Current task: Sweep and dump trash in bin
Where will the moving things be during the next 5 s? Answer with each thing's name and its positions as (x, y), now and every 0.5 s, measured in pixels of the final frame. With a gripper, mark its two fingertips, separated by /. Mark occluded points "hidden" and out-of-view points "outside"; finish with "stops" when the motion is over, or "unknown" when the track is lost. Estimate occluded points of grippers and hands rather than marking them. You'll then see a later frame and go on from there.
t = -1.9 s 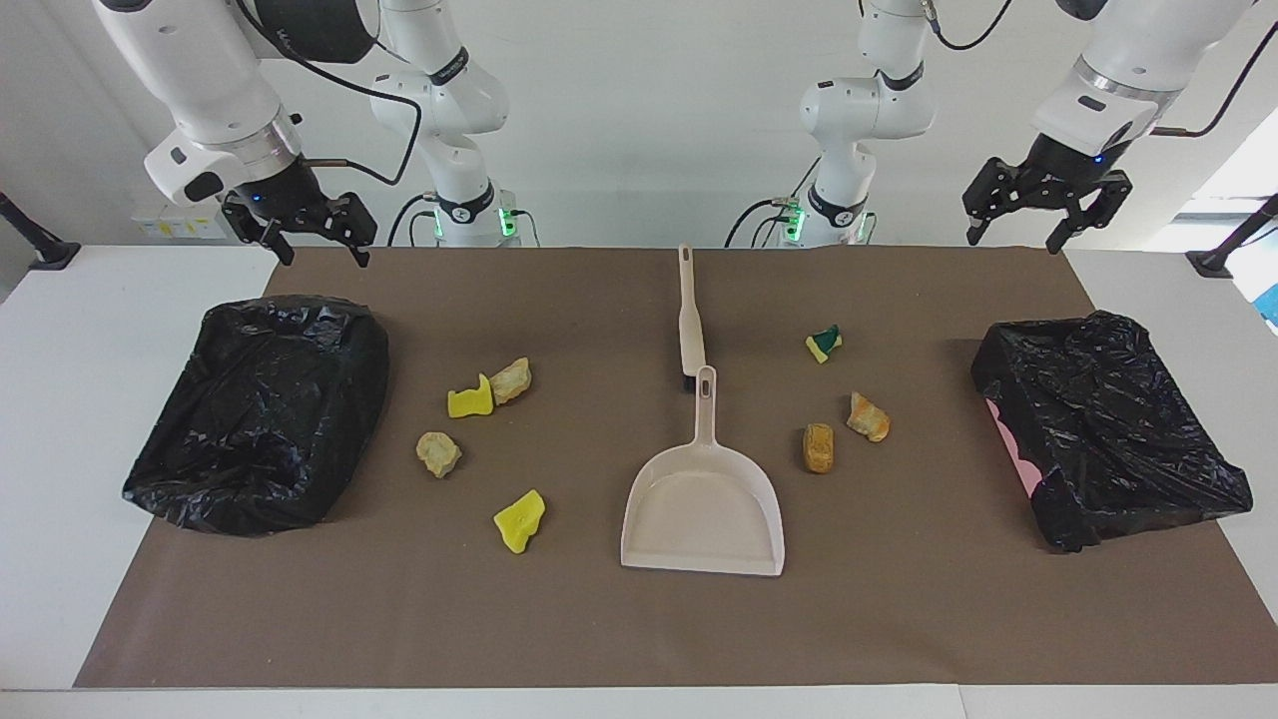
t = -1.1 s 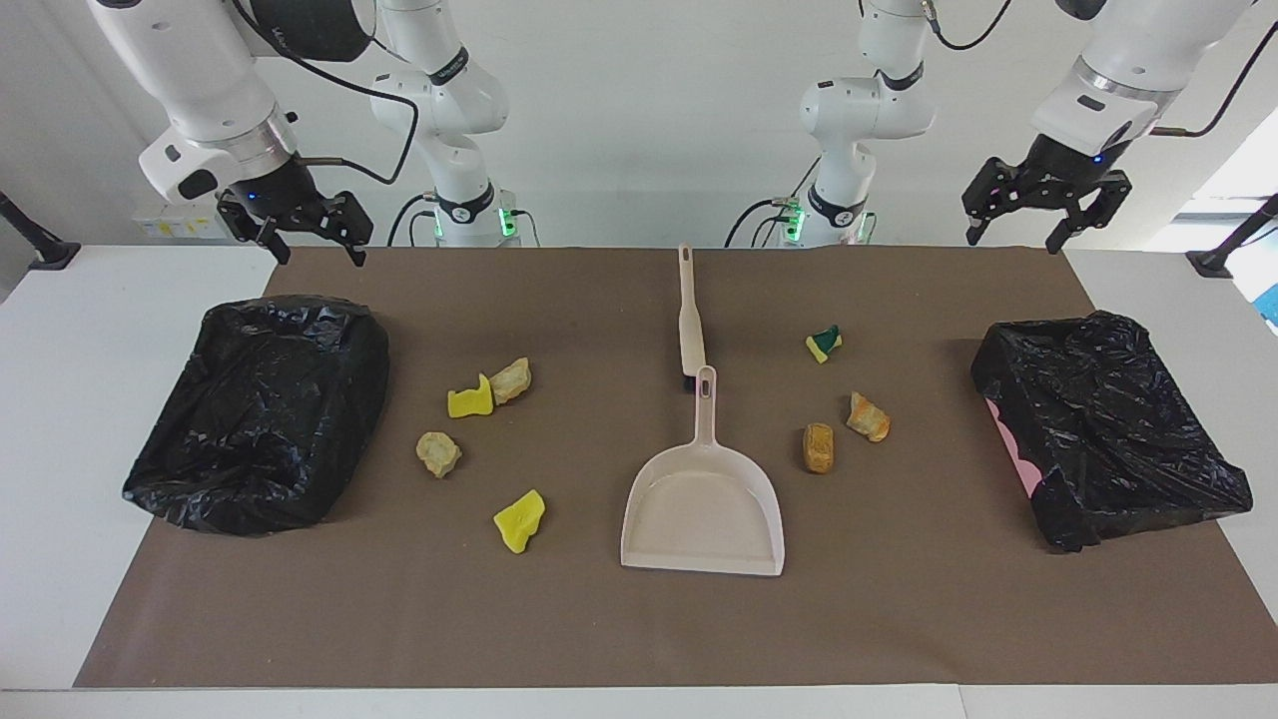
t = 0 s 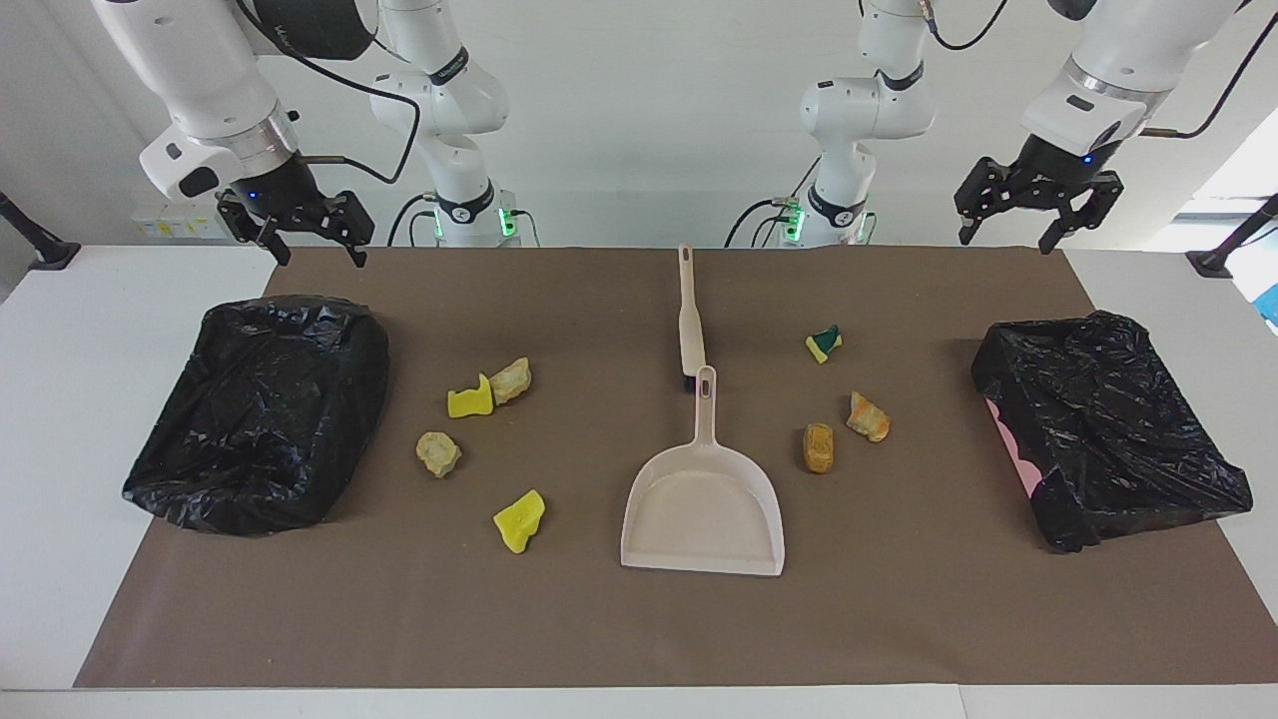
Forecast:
beige hand brush: (691, 324) (691, 324) (691, 324) (691, 324) (691, 324) (691, 324) (691, 324) (691, 324) (739, 312) (791, 306) (853, 291)
robot's left gripper: (969, 239)/(1043, 247) (963, 239)/(1037, 247) (887, 233)/(956, 241) (754, 235)/(813, 244) (692, 257)/(744, 263) (665, 268)/(711, 274) (676, 273)/(697, 276) (685, 271)/(698, 272) (734, 254)/(747, 257) (796, 240)/(811, 239) (801, 240)/(813, 233)
robot's right gripper: (288, 260)/(359, 262) (282, 257)/(352, 259) (289, 255)/(359, 257) (382, 328)/(451, 324) (491, 377)/(556, 379) (563, 400)/(624, 406) (635, 412)/(692, 421) (669, 417)/(720, 425) (685, 419)/(713, 422) (669, 431)/(689, 432) (647, 409)/(666, 404)

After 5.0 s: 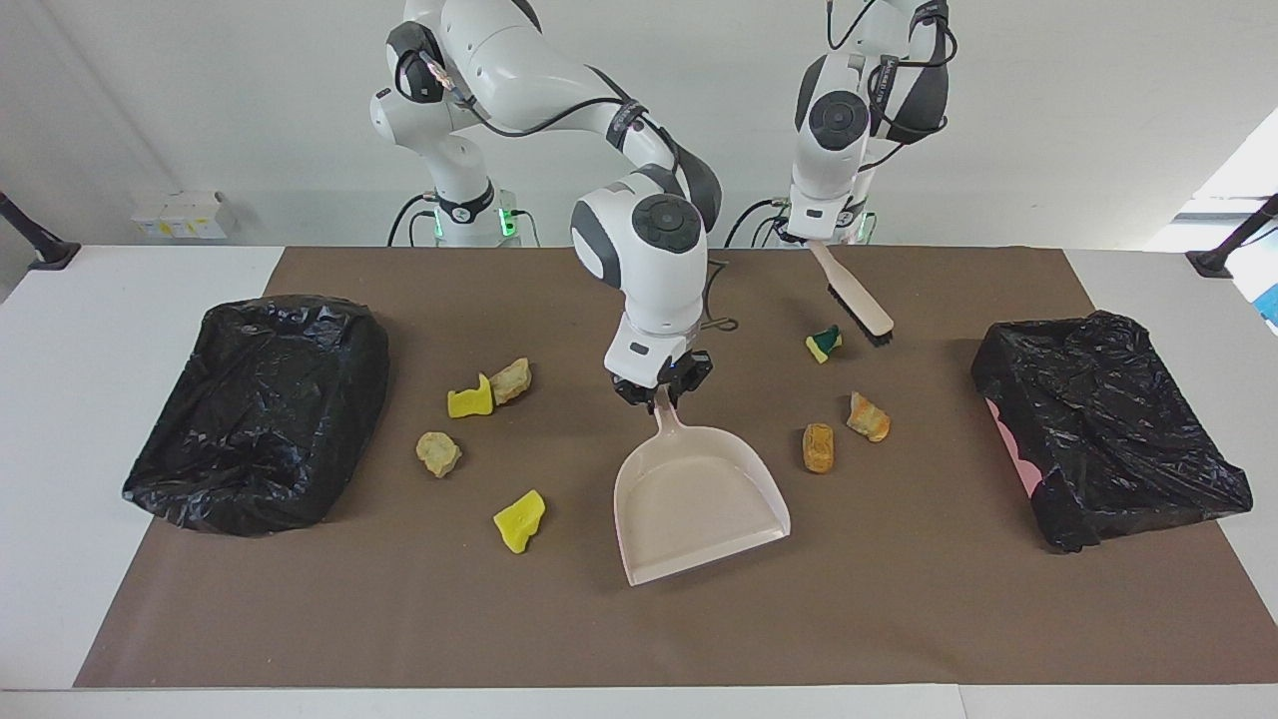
beige dustpan: (693, 493) (674, 452) (643, 413) (637, 402) (635, 399) (645, 393) stops
beige hand brush: (853, 292) (849, 281) (839, 281) (819, 299) (814, 324) (806, 344) (849, 361) (880, 375) (865, 375) (798, 372) (748, 364)
green and yellow sponge piece: (823, 344) (823, 344) (823, 344) (823, 344) (814, 361) (795, 382) (791, 385) (791, 385) (791, 385) (762, 377) (720, 369)
golden croissant piece: (867, 417) (867, 417) (867, 417) (867, 417) (867, 417) (867, 417) (867, 417) (865, 417) (857, 419) (781, 418) (728, 408)
robot's left gripper: (801, 240)/(813, 233) (790, 240)/(799, 231) (777, 267)/(780, 255) (759, 296)/(759, 284) (754, 317)/(757, 306) (752, 316)/(758, 305) (809, 317)/(820, 310) (846, 317)/(860, 313) (838, 317)/(852, 314) (781, 317)/(795, 317) (726, 307)/(740, 308)
robot's right gripper: (649, 410)/(668, 405) (605, 397)/(619, 385) (562, 398)/(566, 381) (562, 403)/(564, 388) (563, 399)/(564, 383) stops

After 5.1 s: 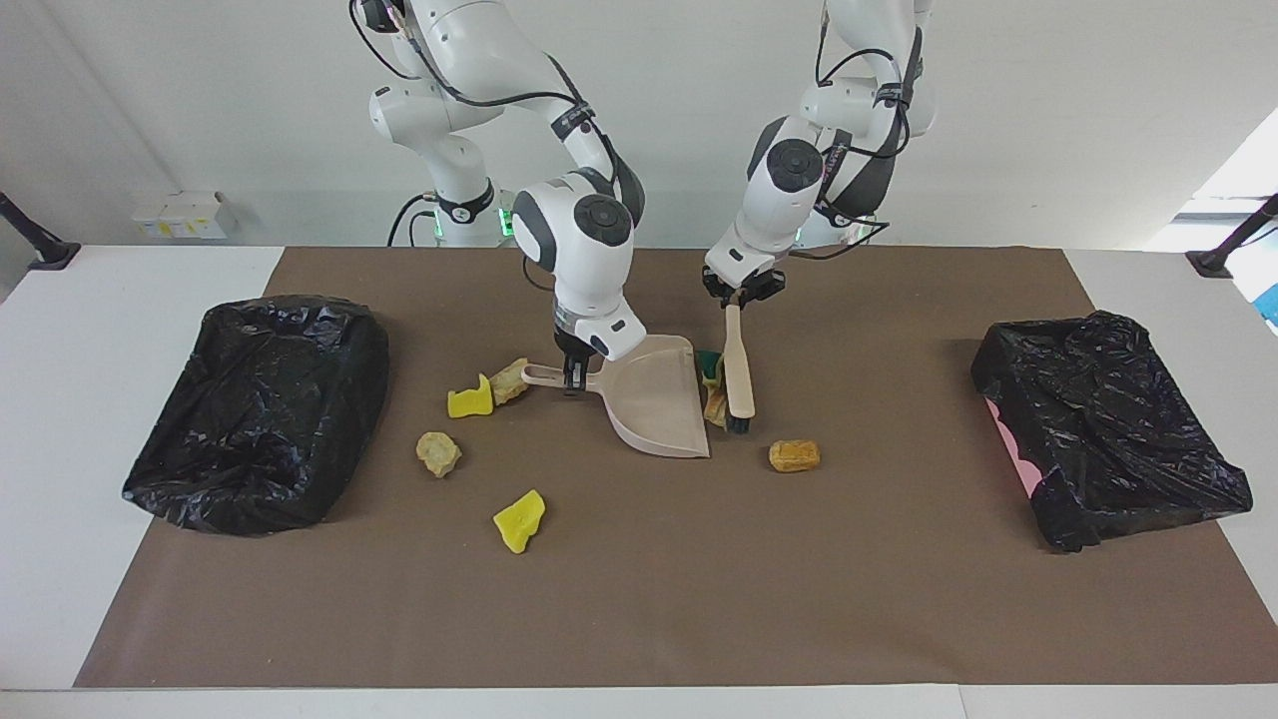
beige dustpan: (645, 393) (645, 393) (645, 393) (645, 393) (645, 393) (645, 391) (645, 391) (645, 391) (636, 391) (599, 388) (552, 384)
beige hand brush: (737, 362) (708, 362) (722, 379) (766, 393) (833, 417) (812, 413) (747, 381) (706, 357) (702, 344) (708, 322) (704, 297)
green and yellow sponge piece: (709, 367) (693, 366) (683, 405) (684, 408) (683, 409) (683, 409) (667, 402) (642, 393) (626, 395) (589, 391) (542, 386)
golden croissant piece: (717, 405) (715, 405) (724, 407) (727, 407) (727, 407) (726, 406) (706, 390) (675, 370) (656, 367) (626, 363) (586, 358)
orange-brown bread roll: (793, 455) (793, 455) (793, 455) (793, 455) (792, 455) (771, 449) (702, 430) (654, 413) (640, 411) (604, 409) (558, 406)
robot's left gripper: (714, 303)/(728, 304) (689, 301)/(702, 303) (700, 310)/(715, 312) (768, 331)/(782, 331) (838, 355)/(854, 357) (831, 353)/(845, 358) (753, 319)/(767, 323) (693, 297)/(708, 300) (716, 289)/(731, 291) (739, 273)/(754, 272) (680, 246)/(694, 244)
robot's right gripper: (570, 394)/(570, 379) (570, 394)/(570, 379) (570, 394)/(570, 379) (570, 394)/(570, 379) (569, 393)/(570, 378) (570, 388)/(572, 373) (570, 388)/(572, 373) (570, 388)/(572, 373) (570, 388)/(572, 373) (559, 384)/(562, 369) (464, 374)/(470, 357)

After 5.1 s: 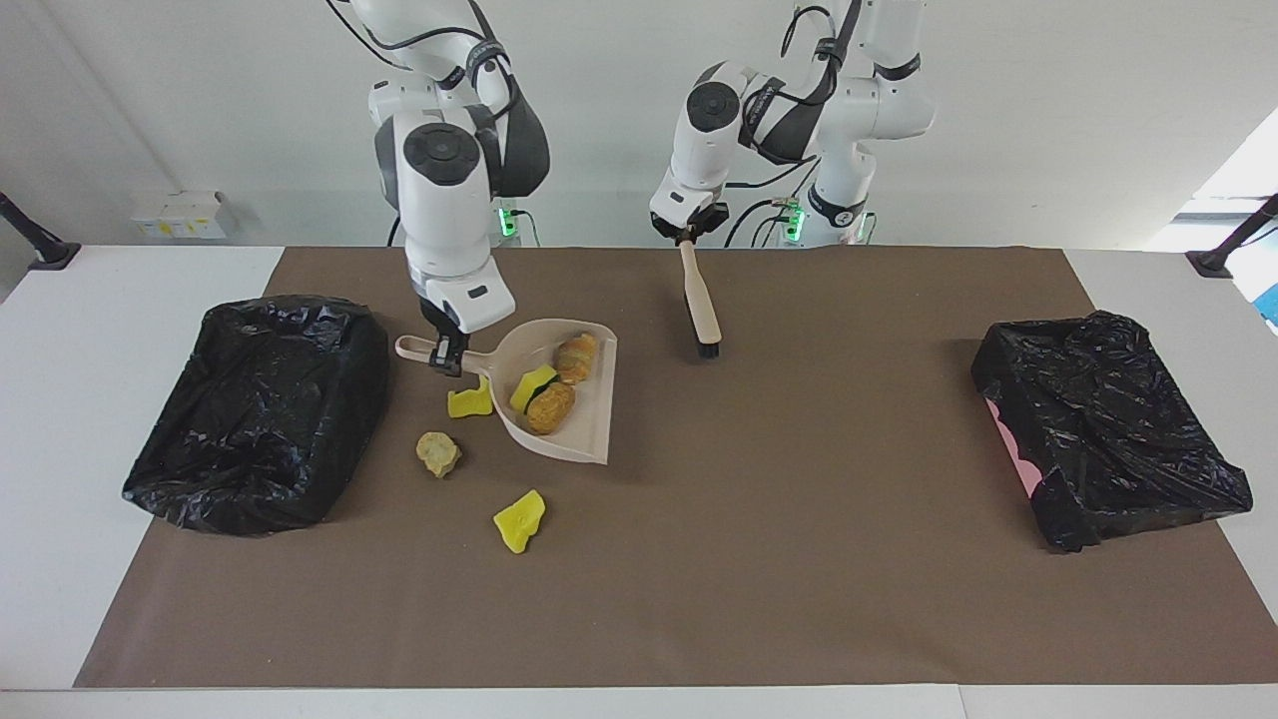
beige dustpan: (543, 383) (422, 376) (324, 360) (220, 340) (174, 327) (159, 315) (138, 299) (194, 310) (310, 338) (459, 385) (563, 408)
green and yellow sponge piece: (533, 385) (412, 378) (314, 362) (214, 342) (190, 338) (219, 351) (231, 358) stops
golden croissant piece: (577, 357) (462, 346) (368, 330) (275, 319) (250, 322) (278, 340) (294, 347) stops
orange-brown bread roll: (549, 405) (428, 400) (328, 384) (227, 364) (221, 373) (269, 396) (280, 401) stops
robot's left gripper: (677, 244)/(690, 242) (663, 231)/(675, 231) (663, 232)/(677, 231) (650, 236)/(694, 233) (734, 256)/(790, 260) (822, 277)/(886, 283) (949, 250)/(1021, 261) (981, 245)/(1057, 257) (982, 237)/(1058, 249) stops
robot's right gripper: (454, 374)/(459, 358) (330, 371)/(337, 353) (220, 355)/(229, 337) (106, 320)/(117, 303) (41, 290)/(54, 272) (44, 269)/(57, 251) (9, 245)/(22, 227) (58, 257)/(71, 240) (207, 315)/(216, 298) (369, 368)/(378, 352) (484, 360)/(498, 348)

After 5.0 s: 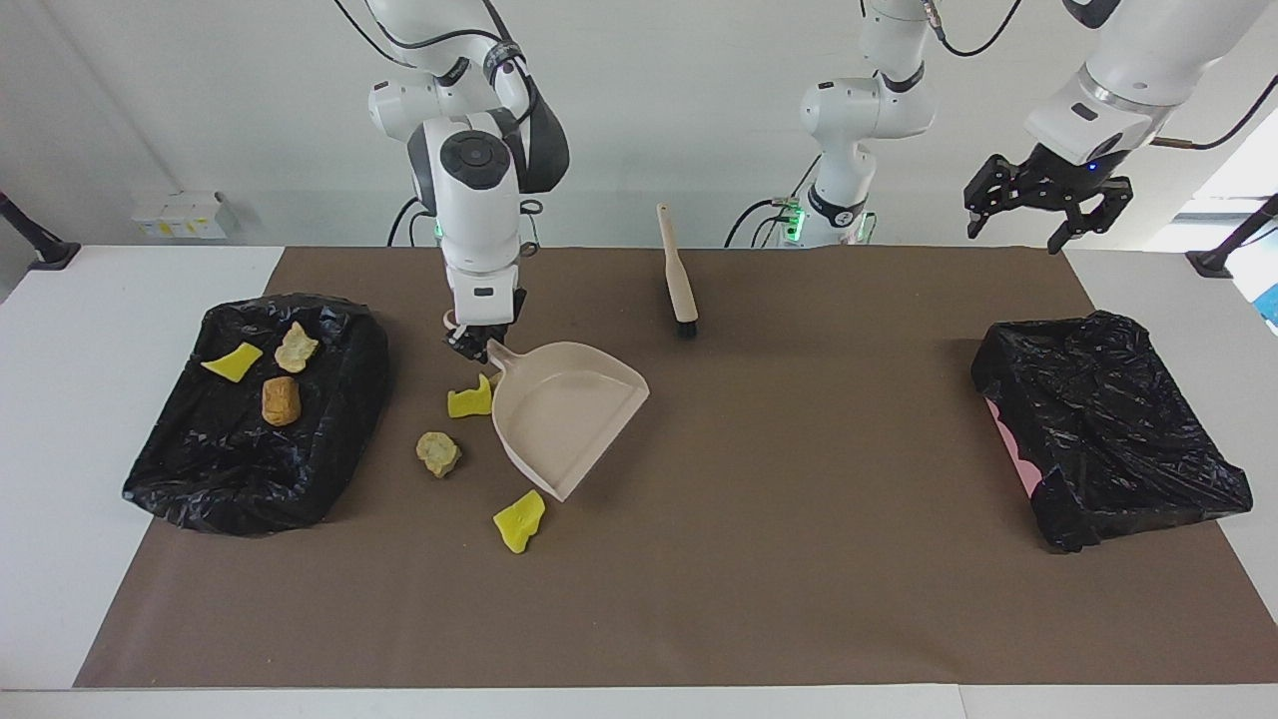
beige dustpan: (561, 407) (598, 427) (633, 446) (653, 465) stops
robot's left gripper: (977, 233)/(1051, 246) (976, 233)/(1051, 246) (978, 233)/(1053, 246) (994, 234)/(1068, 245) (993, 234)/(1068, 245) (993, 234)/(1068, 245) (993, 234)/(1068, 245) (985, 233)/(1060, 245) (901, 258)/(974, 271) (770, 310)/(833, 320) (685, 351)/(744, 358)
robot's right gripper: (481, 360)/(494, 348) (552, 355)/(570, 350) (629, 375)/(647, 373) (641, 401)/(676, 400) (623, 369)/(680, 367) (631, 306)/(683, 300) (631, 261)/(678, 252) (642, 245)/(684, 235) (647, 243)/(681, 235) (650, 245)/(678, 238) (669, 247)/(681, 245)

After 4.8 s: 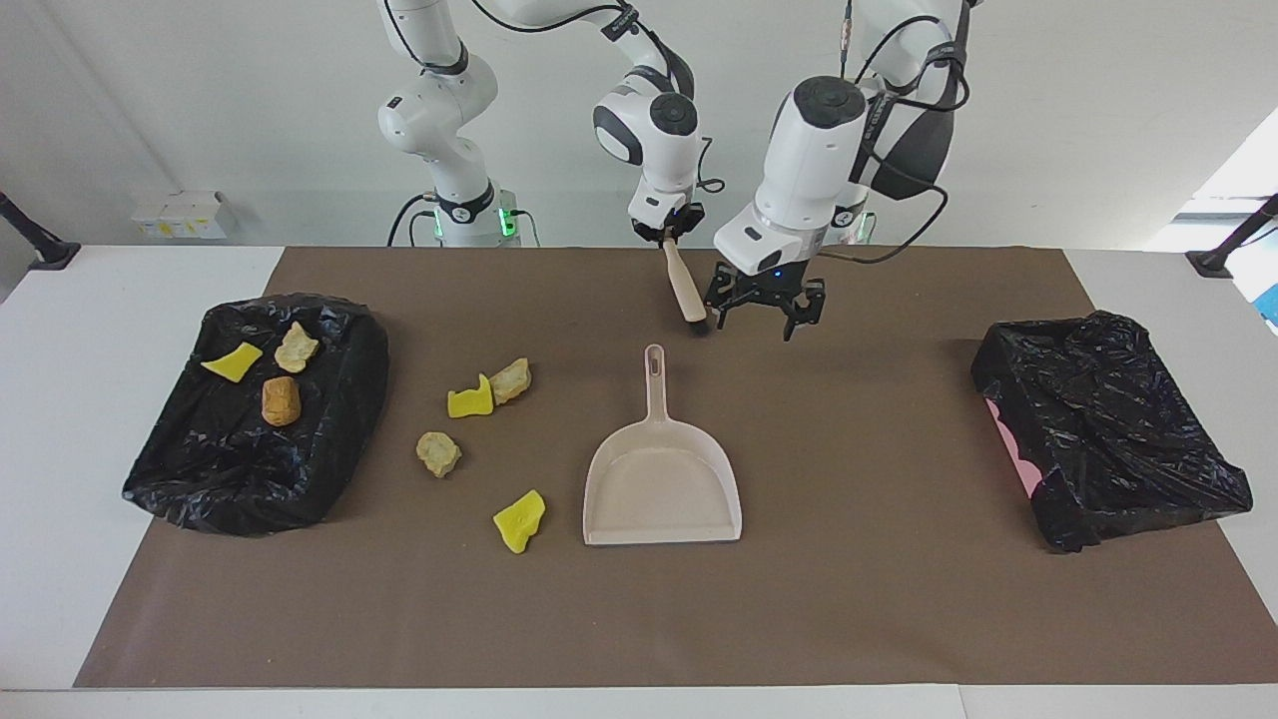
beige dustpan: (661, 471) (661, 471) (661, 471) (659, 471) (657, 472) (665, 457) (671, 430) (648, 400) (634, 382) (641, 377) (653, 381)
beige hand brush: (683, 282) (659, 290) (617, 305) (541, 335) (465, 369) (420, 389) (389, 402) (399, 402) (464, 401) (551, 391) (582, 383)
notched yellow sponge piece: (471, 399) (471, 399) (471, 399) (470, 400) (456, 405) (446, 404) (449, 397) (449, 397) (496, 395) (579, 391) (627, 395)
oblong beige bread chunk: (509, 379) (509, 379) (509, 379) (509, 379) (508, 379) (507, 379) (507, 379) (507, 379) (534, 373) (582, 362) (607, 362)
round beige bread chunk: (437, 453) (437, 453) (437, 453) (437, 453) (437, 453) (437, 453) (437, 453) (441, 453) (494, 452) (572, 451) (607, 451)
robot's left gripper: (721, 328)/(782, 338) (663, 364)/(719, 368) (641, 381)/(695, 385) (641, 388)/(680, 392) (651, 391)/(669, 393) (689, 379)/(707, 383) (728, 355)/(741, 366) (726, 345)/(734, 359) (706, 341)/(712, 355) (714, 336)/(720, 349) (729, 343)/(736, 356)
robot's right gripper: (661, 246)/(674, 243) (667, 252)/(680, 251) (620, 255)/(633, 256) (548, 287)/(562, 289) (480, 317)/(494, 320) (430, 332)/(445, 335) (396, 340)/(412, 342) (390, 343)/(406, 344) (456, 344)/(471, 343) (545, 340)/(559, 339) (578, 327)/(592, 325)

